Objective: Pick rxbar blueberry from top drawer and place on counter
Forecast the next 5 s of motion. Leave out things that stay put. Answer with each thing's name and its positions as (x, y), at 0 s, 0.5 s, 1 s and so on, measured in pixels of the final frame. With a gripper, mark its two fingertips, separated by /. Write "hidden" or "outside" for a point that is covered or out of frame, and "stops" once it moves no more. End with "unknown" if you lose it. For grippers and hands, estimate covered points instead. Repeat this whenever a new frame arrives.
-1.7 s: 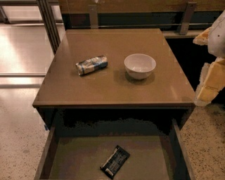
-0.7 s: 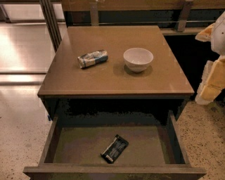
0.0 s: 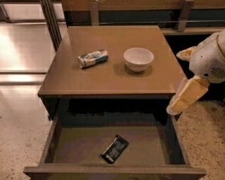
robot gripper with yellow fingers: (170, 112)/(177, 55) (144, 122)/(150, 70) (135, 126)/(141, 76) (131, 137)/(143, 87) (127, 145)/(140, 96) (123, 150)/(137, 105) (121, 151)/(134, 108) (119, 149)/(132, 110) (118, 148)/(129, 111) (118, 144)/(127, 109) (119, 143)/(125, 108)

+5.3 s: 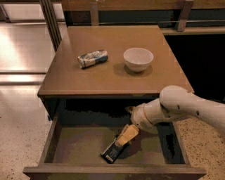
robot gripper with yellow fingers: (117, 144)/(126, 109) (114, 148)/(126, 110) (112, 150)/(126, 111) (116, 150)/(126, 111) (118, 151)/(127, 114) (116, 155)/(130, 118) (110, 161)/(129, 124) (109, 161)/(128, 124) (109, 162)/(127, 126) (109, 160)/(126, 127) (108, 157)/(124, 129)

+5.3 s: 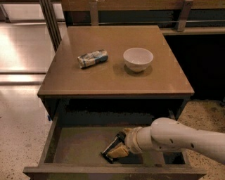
dark blue rxbar: (116, 148) (115, 147) (115, 148) (116, 146) (121, 142) (128, 130) (133, 125) (135, 118) (134, 101) (120, 87) (107, 78)
robot gripper with yellow fingers: (108, 154)/(123, 130) (109, 152)/(120, 133) (109, 151)/(116, 136) (111, 146)/(117, 134) (119, 131)/(120, 129) (125, 119)/(126, 116) (130, 113)/(131, 110) (133, 106)/(133, 103) (131, 90)/(131, 87) (116, 75)/(116, 72) (102, 66)/(102, 64)

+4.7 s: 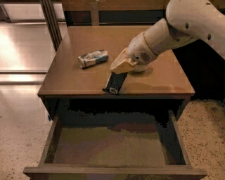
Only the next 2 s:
dark blue rxbar: (115, 82) (102, 76) (98, 74) (98, 76) (99, 77)
robot gripper with yellow fingers: (111, 70)/(111, 67) (98, 65)/(97, 62) (93, 64)/(93, 59) (92, 66)/(93, 57) (92, 68)/(92, 55)

